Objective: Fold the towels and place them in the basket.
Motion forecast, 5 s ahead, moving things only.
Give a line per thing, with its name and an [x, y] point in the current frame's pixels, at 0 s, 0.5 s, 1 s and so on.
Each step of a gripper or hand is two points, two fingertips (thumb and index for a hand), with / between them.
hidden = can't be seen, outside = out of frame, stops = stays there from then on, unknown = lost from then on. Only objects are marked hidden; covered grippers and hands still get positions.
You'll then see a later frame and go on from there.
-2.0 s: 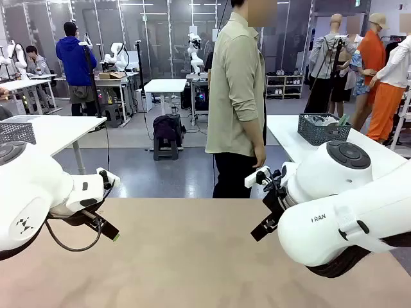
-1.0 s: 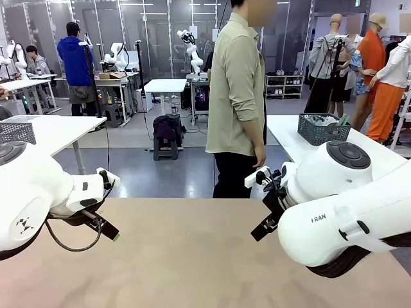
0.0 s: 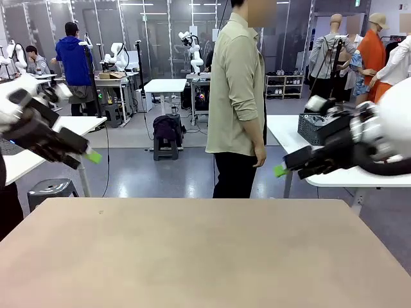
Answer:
light blue towel: [319, 123] [319, 123] [319, 123] [319, 123] [319, 123] hidden hidden [315, 93] [316, 95] [315, 101] [311, 108]
dark gray perforated basket: [324, 130] [324, 130] [324, 130] [324, 130] [324, 130] [324, 130] [321, 121] [322, 98] [325, 90] [326, 87] [327, 83]
green towel: hidden [336, 126] [336, 126] [336, 126] [336, 126] [336, 126] [333, 115] [322, 91] [317, 86] [306, 102] [299, 111]
light gray towel: [326, 124] [326, 124] [326, 124] [326, 124] [326, 124] hidden hidden [315, 92] [317, 95] [319, 103] [316, 111]
light blue towel: [312, 123] [312, 123] [312, 123] [312, 123] [312, 123] hidden hidden [310, 99] [312, 99] hidden hidden
hand on the left: [263, 163]/[256, 167] [263, 161]/[256, 166] [262, 159]/[255, 163] [267, 154]/[260, 158] [289, 144]/[284, 150] [324, 130]/[322, 138] [334, 113]/[334, 123] [329, 91]/[328, 101] [330, 85]/[330, 93] [332, 84]/[332, 91] [332, 80]/[334, 87]
robot's left gripper: [99, 163]/[81, 167] [50, 133]/[41, 153] [5, 141]/[12, 172] outside/[1, 175] outside/[1, 177] outside outside outside outside outside outside
robot's right gripper: [297, 177]/[274, 174] [336, 149]/[327, 126] [356, 174]/[360, 140] [376, 191]/[390, 153] [380, 196]/[394, 160] [381, 196]/[395, 159] [402, 188]/outside outside outside outside outside

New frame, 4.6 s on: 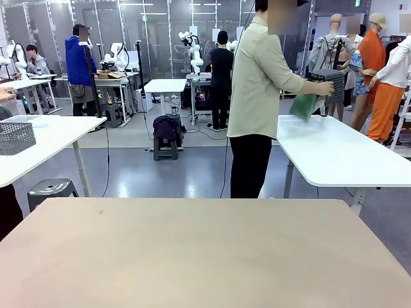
light blue towel: [315, 103] [311, 109] [307, 115] [305, 117] [305, 117] [305, 117] [305, 117] [305, 117] [306, 112] [311, 92] [302, 88]
dark gray perforated basket: [326, 87] [328, 83] [329, 79] [330, 101] [353, 140] [375, 154] [380, 155] stops
green towel: [303, 105] [299, 112] [294, 119] [292, 121] stops
light gray towel: [319, 105] [315, 113] [311, 120] [309, 123] [309, 123] [309, 123] [309, 123] [309, 123] [310, 122] [313, 121] [317, 127]
hand on the left: [332, 83]/[333, 91] [333, 79]/[335, 86] [333, 74]/[336, 80] [342, 91]/[345, 99] [332, 139]/[330, 147] [264, 171]/[257, 177] [266, 171]/[260, 176] [273, 173]/[264, 178] [295, 145]/[291, 151] [309, 112]/[308, 121] [309, 86]/[310, 94]
hand on the right: outside outside [311, 74]/[317, 78] outside [343, 129]/[351, 128] [361, 135]/[370, 132] [325, 135]/[333, 132] [301, 120]/[307, 118] [307, 103]/[314, 100] [313, 73]/[316, 68] [300, 65]/[303, 59]

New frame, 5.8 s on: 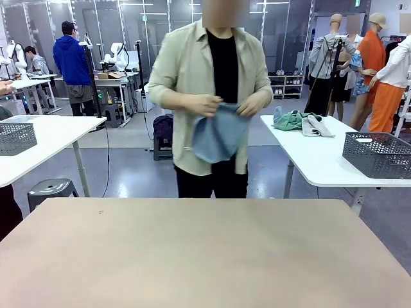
light blue towel: [220, 132] [192, 165] [190, 179] [192, 228] [192, 262] stops
hand on the left: [221, 99]/[216, 110] [159, 137]/[154, 142] [140, 126]/[135, 134] [137, 173]/[134, 182] [147, 211]/[144, 222] [159, 199]/[155, 206] [175, 189]/[170, 194] [193, 190]/[188, 195] [221, 181]/[215, 186] [252, 160]/[247, 165] [270, 146]/[265, 151]
hand on the right: [240, 108]/[242, 114] [215, 136]/[218, 141] [244, 128]/[247, 135] [251, 175]/[253, 184] [244, 213]/[247, 224] [249, 192]/[253, 201] [249, 168]/[253, 173] [242, 153]/[245, 158] [253, 133]/[257, 136] [270, 120]/[275, 121] [276, 123]/[281, 124]
robot's left gripper: outside outside outside outside outside outside outside outside [57, 187]/[49, 195] [43, 237]/[54, 229] [0, 260]/[40, 241]
robot's right gripper: outside outside outside outside outside outside outside outside [374, 167]/[361, 146] [330, 197]/[313, 205] [312, 229]/[308, 251]

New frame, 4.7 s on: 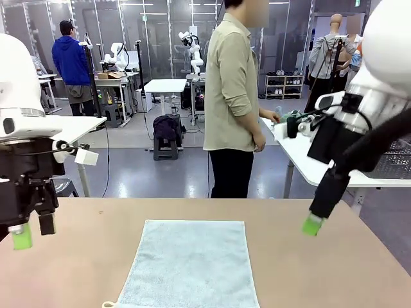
green towel: [291, 121] [291, 121] [290, 113] [289, 103] [288, 96] [287, 103] [287, 110] [292, 113] [315, 108] [322, 116] [310, 136]
hand on the left: [263, 148]/[258, 152] [275, 145]/[269, 150] [285, 126]/[283, 132] [295, 103]/[297, 110] [304, 86]/[307, 93] [304, 91]/[306, 98] [304, 96]/[305, 103] [310, 95]/[310, 104] [336, 84]/[338, 92] [330, 94]/[330, 102] [301, 123]/[299, 130]
hand on the right: [274, 121]/[279, 122] [277, 124]/[282, 125] [282, 106]/[287, 106] [288, 84]/[292, 81] [291, 67]/[296, 64] [288, 77]/[292, 74] [284, 87]/[289, 84] [287, 91]/[292, 90] [311, 83]/[315, 79] [307, 90]/[312, 86] outside
robot's left gripper: [29, 247]/[52, 234] outside/[38, 243] [24, 257]/[59, 230] [27, 260]/[62, 230] [29, 260]/[63, 230] [66, 262]/[95, 231] [86, 280]/[109, 246] [106, 286]/[122, 253] [110, 297]/[125, 264] stops
robot's right gripper: [319, 211]/[307, 227] [315, 235]/[313, 258] [323, 245]/[325, 269] [325, 246]/[327, 271] [324, 246]/[327, 270] [295, 236]/[300, 264] [271, 261]/[278, 293] [259, 272]/[264, 306] [253, 279]/outside stops

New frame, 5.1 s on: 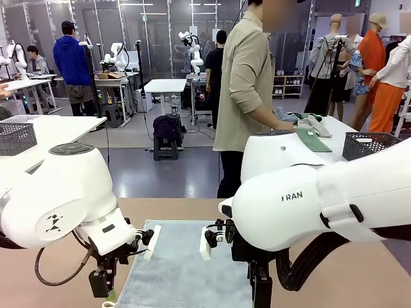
green towel: [307, 141] [302, 142] [301, 140] [302, 141] [302, 141] [303, 141] [302, 141] [294, 133] [292, 128] [291, 132] [291, 136]
hand on the left: [295, 130]/[292, 136] [297, 132]/[293, 138] [319, 134]/[316, 142] [325, 141]/[322, 149] [329, 144]/[325, 152] [330, 146]/[325, 153] [323, 144]/[319, 151] [291, 144]/[286, 150] [280, 148]/[274, 154] [279, 153]/[273, 159] [285, 152]/[279, 158]
hand on the right: outside outside outside outside outside [283, 130]/[290, 132] outside [278, 116]/[286, 114] [281, 115]/[291, 113] [287, 128]/[297, 126] [289, 135]/[297, 135]
robot's left gripper: [113, 298]/[126, 265] outside/[127, 275] outside/[128, 281] outside/[131, 284] outside/[133, 288] outside/[133, 290] outside/[133, 290] outside/[133, 291] outside/[132, 296] outside/[129, 300] outside/[129, 300]
robot's right gripper: [252, 280]/outside [251, 283]/outside [251, 287]/outside [251, 289]/outside [247, 289]/outside [249, 291]/outside [251, 294]/outside [250, 294]/outside [251, 299]/outside stops

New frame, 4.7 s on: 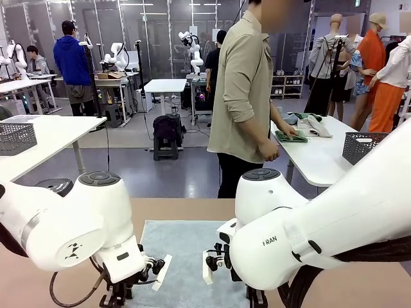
light blue towel: [191, 264] [191, 265] [191, 265] [191, 265] [191, 266] [191, 265] [192, 262] [192, 257] [192, 252] [192, 248] [193, 248]
green towel: [291, 136] [292, 136] [297, 138] [302, 141] [307, 143] [321, 158] hidden hidden hidden hidden hidden
hand on the left: [278, 155]/[272, 160] [289, 150]/[284, 156] [300, 146]/[295, 153] [310, 143]/[306, 150] [321, 140]/[317, 146] [339, 157]/[335, 163] [347, 165]/[342, 171] [347, 165]/[342, 171] outside outside outside
robot's left gripper: outside/[130, 299] outside/[129, 300] [126, 306]/[127, 304] [127, 305]/[128, 303] [127, 305]/[128, 304] [129, 301]/[130, 300] [141, 280]/[141, 279] [138, 259]/[139, 258] [133, 246]/[134, 245] [131, 236]/[132, 235] [131, 234]/[132, 233]
robot's right gripper: [251, 299]/outside [251, 300]/outside [252, 304]/outside [252, 307]/outside [252, 307]/outside [251, 301]/[251, 303] [247, 281]/[248, 282] [249, 268]/[249, 269] [251, 259]/[251, 260] [255, 247]/[255, 248] [256, 244]/[256, 245]

